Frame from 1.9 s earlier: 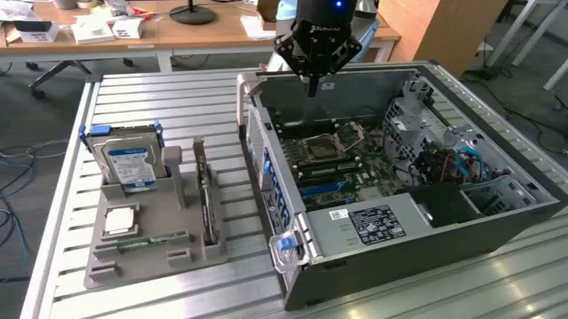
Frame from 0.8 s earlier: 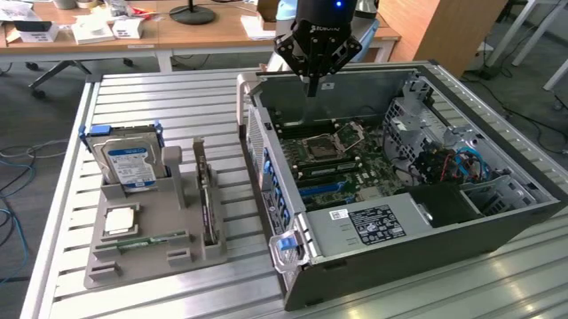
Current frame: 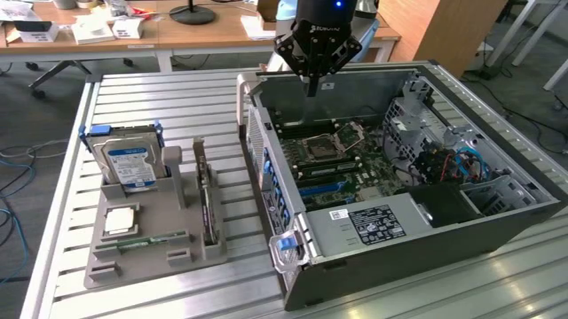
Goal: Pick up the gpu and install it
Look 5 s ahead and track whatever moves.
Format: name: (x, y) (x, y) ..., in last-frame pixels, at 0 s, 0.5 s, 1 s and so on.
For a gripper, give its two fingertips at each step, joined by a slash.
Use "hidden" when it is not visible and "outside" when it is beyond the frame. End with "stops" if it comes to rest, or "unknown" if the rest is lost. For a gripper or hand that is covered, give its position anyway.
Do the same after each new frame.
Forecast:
gripper: (309, 93)/(308, 93) (300, 94)/(300, 94) (290, 95)/(290, 95) (280, 96)/(280, 96) (268, 98)/(268, 98) (257, 99)/(257, 99) (247, 100)/(246, 100) (237, 100)/(237, 100) (228, 101)/(228, 101) (221, 102)/(220, 102) (220, 102)/(219, 102)

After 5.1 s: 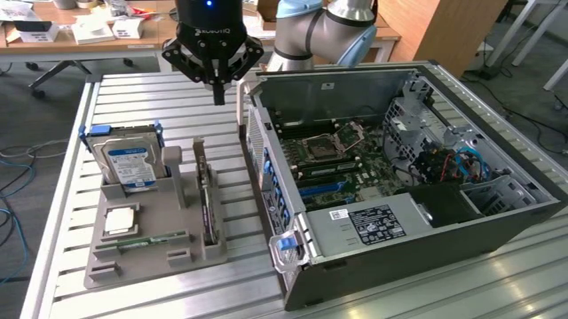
gripper: (220, 102)/(219, 102) (220, 102)/(219, 102) (220, 102)/(219, 102) (213, 103)/(213, 103) (207, 103)/(207, 103) (203, 104)/(202, 104) (201, 104)/(200, 104) (201, 104)/(200, 104) (201, 105)/(200, 105) (201, 108)/(201, 108) (202, 113)/(202, 113)

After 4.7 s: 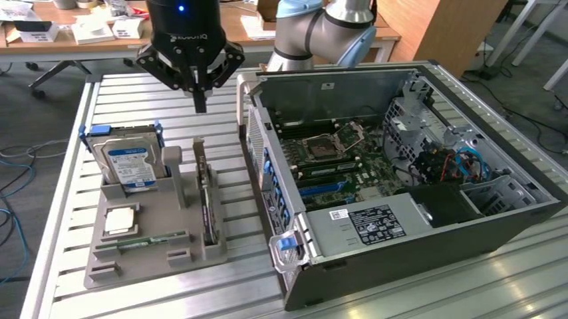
gripper: (202, 110)/(201, 110) (202, 115)/(202, 115) (203, 119)/(202, 119) (202, 124)/(201, 124) (201, 128)/(201, 128) (201, 129)/(201, 129) (199, 130)/(198, 130) (195, 131)/(195, 131) (195, 131)/(194, 131) (195, 134)/(194, 134) (193, 136)/(193, 137)

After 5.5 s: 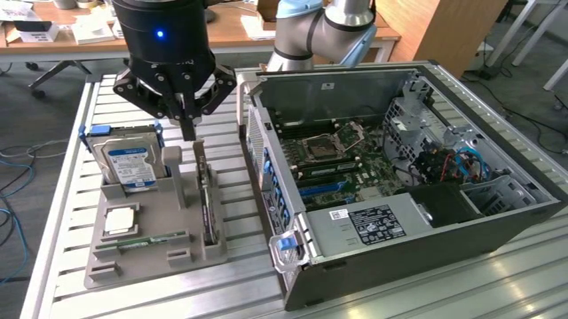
gripper: (191, 137)/(190, 137) (191, 137)/(190, 137) (191, 137)/(190, 137) (193, 137)/(188, 138) (200, 136)/(180, 138) (203, 136)/(178, 138) (203, 138)/(178, 141) (204, 143)/(179, 145) (204, 148)/(180, 150) (205, 152)/(181, 155) (206, 157)/(182, 159)

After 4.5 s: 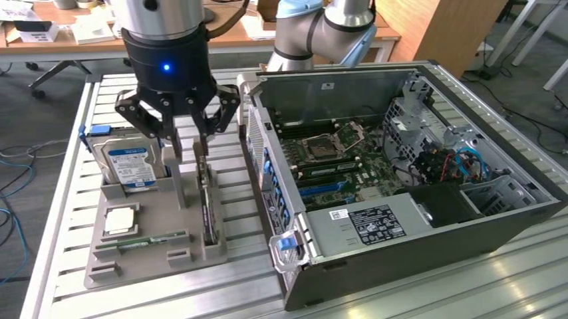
gripper: (205, 152)/(181, 155) (206, 157)/(182, 159) (206, 161)/(183, 163) (207, 165)/(184, 167) (207, 168)/(185, 171) (208, 172)/(185, 174) (208, 175)/(186, 177) (208, 177)/(187, 179) (208, 177)/(187, 180) (211, 177)/(189, 179) (214, 176)/(193, 179)

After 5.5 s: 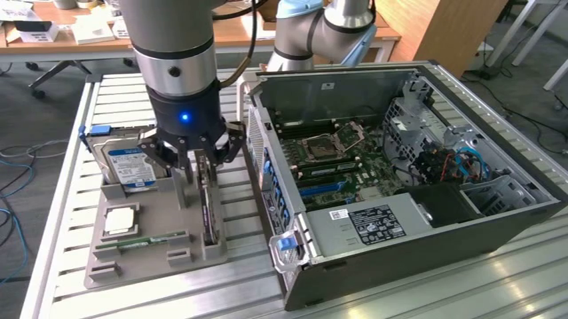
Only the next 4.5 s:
gripper: (214, 178)/(193, 180) (215, 181)/(194, 184) (215, 185)/(194, 187) (215, 188)/(195, 191) (215, 191)/(195, 193) (215, 191)/(195, 193) (215, 192)/(194, 194) (215, 193)/(194, 195) (215, 195)/(195, 197) (216, 198)/(196, 200)

